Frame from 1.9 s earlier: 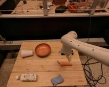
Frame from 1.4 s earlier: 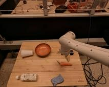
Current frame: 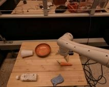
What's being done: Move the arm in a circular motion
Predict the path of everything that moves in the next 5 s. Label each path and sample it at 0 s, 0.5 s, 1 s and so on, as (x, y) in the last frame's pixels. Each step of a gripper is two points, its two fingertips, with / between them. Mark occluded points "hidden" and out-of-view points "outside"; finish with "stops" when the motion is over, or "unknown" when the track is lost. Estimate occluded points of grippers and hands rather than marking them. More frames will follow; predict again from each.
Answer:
robot's right gripper: (68, 62)/(57, 55) (69, 62)/(58, 56) (69, 63)/(58, 57) (69, 63)/(58, 58) (68, 64)/(57, 58) (67, 63)/(55, 58) (65, 62)/(54, 58) (64, 61)/(53, 57) (64, 60)/(52, 57) (62, 59)/(50, 56) (60, 59)/(48, 56)

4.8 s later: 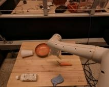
robot's right gripper: (60, 59)/(49, 56) (60, 58)/(49, 55) (61, 57)/(50, 53) (62, 56)/(51, 52) (64, 55)/(54, 50) (66, 53)/(55, 49) (69, 53)/(59, 48) (73, 54)/(62, 49) (73, 57)/(64, 52) (74, 59)/(64, 53) (75, 60)/(64, 54)

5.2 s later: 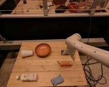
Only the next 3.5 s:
robot's right gripper: (74, 61)/(63, 55) (74, 62)/(63, 56) (72, 63)/(61, 58) (70, 63)/(58, 58) (68, 62)/(56, 58) (67, 61)/(55, 57) (66, 60)/(54, 57) (65, 59)/(54, 56)

